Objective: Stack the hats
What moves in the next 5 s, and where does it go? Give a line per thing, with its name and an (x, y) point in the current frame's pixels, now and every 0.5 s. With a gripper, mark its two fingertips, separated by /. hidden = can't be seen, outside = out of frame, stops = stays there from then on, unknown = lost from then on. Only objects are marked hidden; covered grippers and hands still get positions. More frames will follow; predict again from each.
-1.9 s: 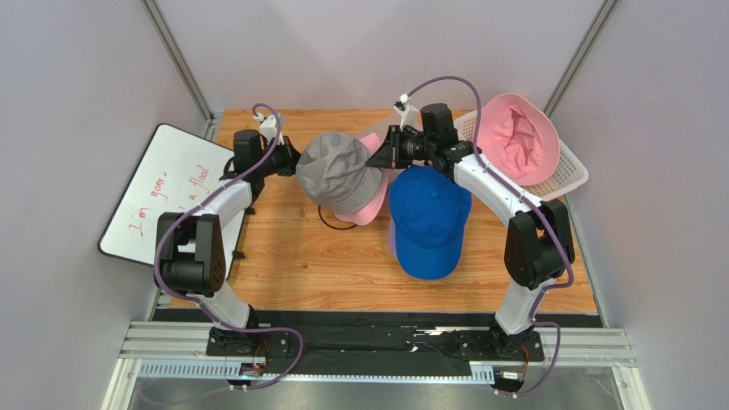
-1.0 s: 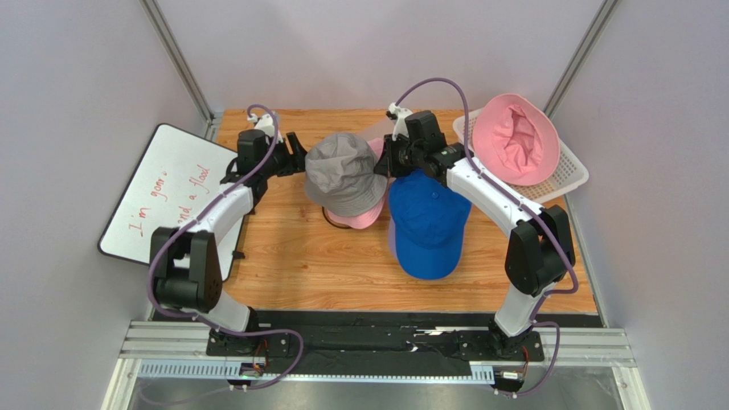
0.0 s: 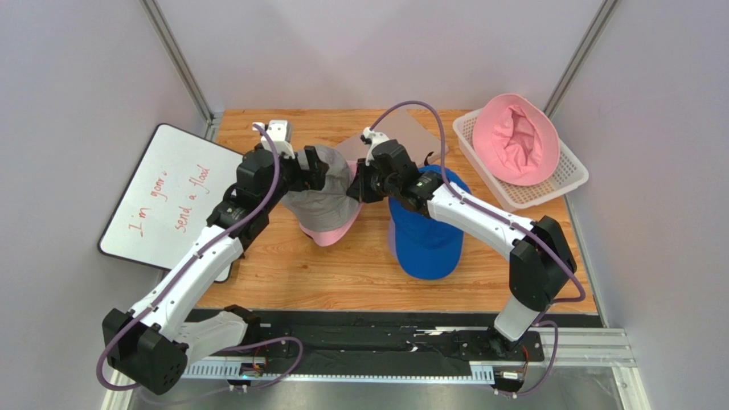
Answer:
grey bucket hat: (320, 188) (314, 190) (314, 194) (313, 197) (320, 198) (342, 190) (351, 188) (347, 187) (328, 186) stops
pink bucket hat: (327, 202) (322, 203) (322, 208) (322, 211) (330, 210) (353, 204) (364, 203) (357, 203) (341, 200) stops
robot's left gripper: (294, 162)/(326, 164) (296, 169)/(314, 169) (297, 173)/(313, 174) (298, 175)/(314, 177) (297, 176)/(312, 177) (296, 181)/(311, 182) (288, 187)/(314, 189) (314, 165)/(343, 169) (300, 163)/(330, 166) (289, 164)/(320, 166) (287, 164)/(319, 167)
robot's right gripper: (349, 194)/(349, 194) (345, 210)/(363, 205) (347, 185)/(359, 180) (331, 187)/(338, 183) (329, 191)/(329, 191) (360, 177)/(360, 177) (370, 180)/(370, 180) (373, 181)/(373, 181) (347, 185)/(347, 185) (350, 198)/(363, 193) (361, 195)/(375, 192)

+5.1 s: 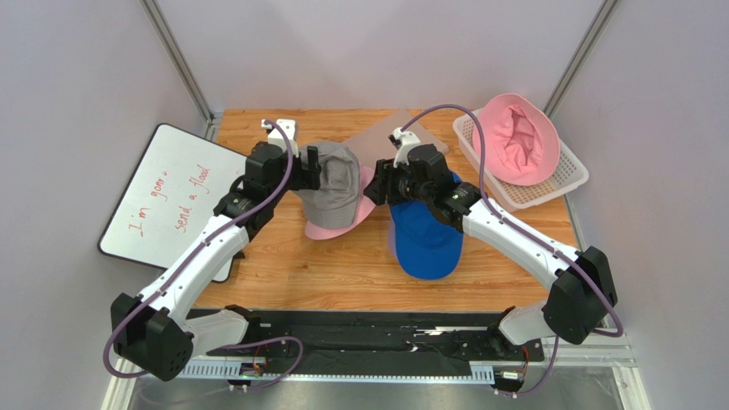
grey bucket hat: (330, 183) (327, 182) (317, 175) (301, 164) (297, 154) (309, 160) (313, 162) (298, 144) (285, 118) (303, 92) (330, 108)
robot's left gripper: (287, 163)/(319, 167) (286, 164)/(319, 168) (267, 164)/(302, 169) (256, 179)/(292, 186) (262, 188)/(297, 195) (270, 161)/(305, 162) (271, 149)/(306, 148) (249, 158)/(286, 157) (241, 170)/(279, 174) (238, 173)/(277, 185) (270, 163)/(302, 191)
robot's right gripper: (364, 193)/(377, 189) (349, 189)/(363, 184) (334, 166)/(334, 166) (307, 155)/(307, 155) (301, 144)/(301, 144) (319, 148)/(319, 148) (328, 153)/(328, 153) (303, 141)/(303, 141) (286, 103)/(286, 103) (303, 83)/(303, 83) (351, 82)/(351, 82)

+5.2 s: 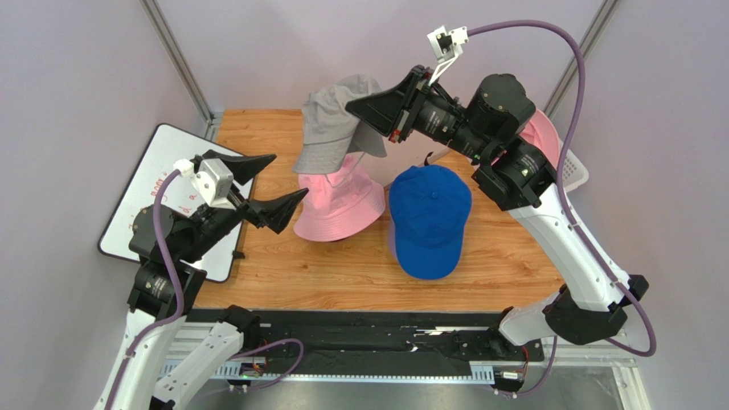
grey bucket hat: (338, 122) (343, 134) (346, 136) (343, 147) (344, 145) (346, 144) (345, 140) (345, 125) (353, 95) (342, 118) (330, 126)
robot's left gripper: (278, 155)/(308, 185) (299, 153)/(324, 184) (318, 168)/(318, 168) (323, 156)/(323, 156) (320, 148)/(320, 148) (320, 145)/(320, 145) (319, 143)/(319, 143) (320, 135)/(320, 135) (333, 90)/(333, 90) (315, 142)/(315, 142) (300, 145)/(300, 145)
robot's right gripper: (349, 104)/(349, 104) (362, 112)/(362, 112) (357, 121)/(357, 121) (375, 137)/(401, 131) (366, 181)/(390, 169) (331, 170)/(365, 157) (322, 163)/(353, 154) (380, 133)/(380, 133) (397, 96)/(397, 96) (374, 131)/(374, 131) (368, 137)/(368, 137)

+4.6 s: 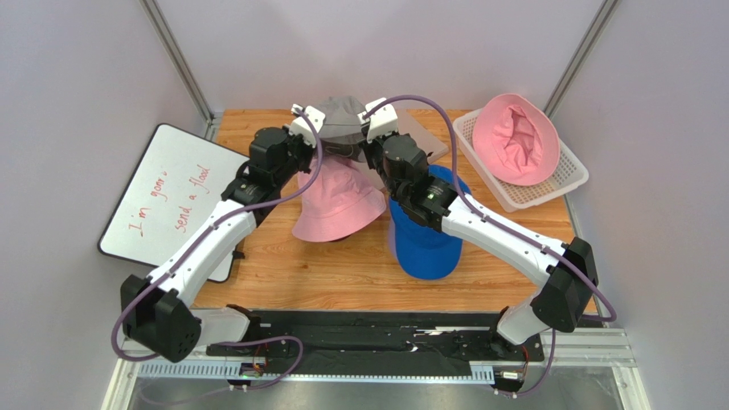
grey bucket hat: (339, 123) (328, 126) (320, 148) (318, 163) (319, 166) (317, 166) (317, 167) (319, 168) stops
robot's left gripper: (311, 140)/(311, 140) (301, 151)/(301, 151) (297, 180)/(297, 180) (307, 201)/(307, 201) (312, 202)/(312, 202) (312, 204)/(312, 204) (315, 206)/(315, 206) stops
robot's right gripper: (372, 131)/(372, 131) (369, 142)/(369, 142) (381, 165)/(381, 165) (369, 190)/(385, 179) (353, 207)/(371, 190) (354, 225)/(365, 214) (351, 225)/(356, 221) (353, 227)/(370, 213) (354, 209)/(371, 206) (343, 194)/(354, 199) (340, 195)/(351, 202)

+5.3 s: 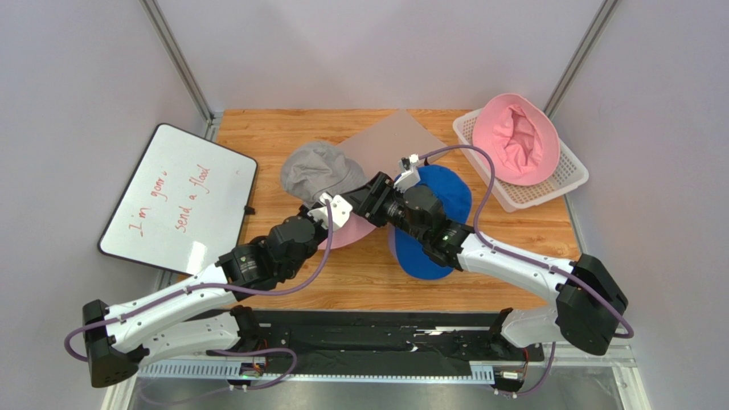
grey bucket hat: (321, 172) (320, 175) (327, 187) (333, 195) (336, 199) (335, 200) (326, 200) (315, 199) stops
pink bucket hat: (339, 205) (341, 206) (338, 206) (337, 207) (337, 207) (335, 207) (327, 207) (316, 206) stops
robot's left gripper: (319, 210)/(319, 210) (322, 212)/(322, 212) (306, 201)/(335, 224) (285, 168)/(323, 186) (313, 157)/(346, 174) (321, 153)/(353, 169) (318, 159)/(350, 172) (297, 161)/(331, 171) (248, 168)/(282, 163) (245, 209)/(265, 198) (268, 211)/(282, 203)
robot's right gripper: (337, 197)/(349, 204) (336, 188)/(339, 190) (352, 201)/(352, 201) (360, 206)/(360, 206) (366, 209)/(366, 209) (365, 216)/(365, 216) (357, 217)/(357, 217) (344, 218)/(344, 218) stops

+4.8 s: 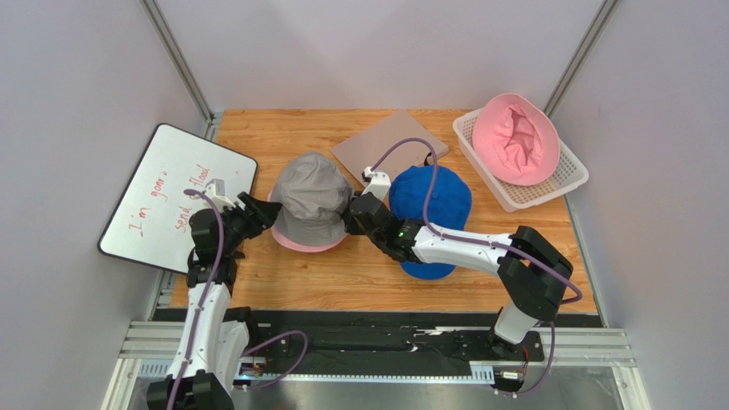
grey bucket hat: (311, 199) (314, 200) (314, 200) (315, 200) (314, 197) (311, 195) (306, 192) (305, 191) (303, 189) (302, 186) (301, 183)
pink bucket hat: (311, 206) (314, 207) (314, 207) (314, 207) (315, 205) (313, 201) (309, 199) (307, 197) (304, 195) stops
robot's left gripper: (264, 212)/(280, 204) (271, 211)/(283, 204) (274, 217)/(285, 211) (280, 216)/(280, 216) (278, 215)/(278, 215) (274, 210)/(274, 210) (264, 189)/(264, 189) (263, 186)/(263, 186) (263, 184)/(263, 184) (262, 181)/(262, 181) (263, 174)/(263, 174)
robot's right gripper: (345, 216)/(345, 216) (347, 215)/(347, 215) (347, 215)/(347, 215) (348, 216)/(348, 216) (349, 217)/(349, 217) (341, 222)/(349, 221) (339, 214)/(359, 204) (342, 177)/(356, 169) (335, 205)/(348, 192) (340, 201)/(340, 201) (345, 198)/(353, 191)

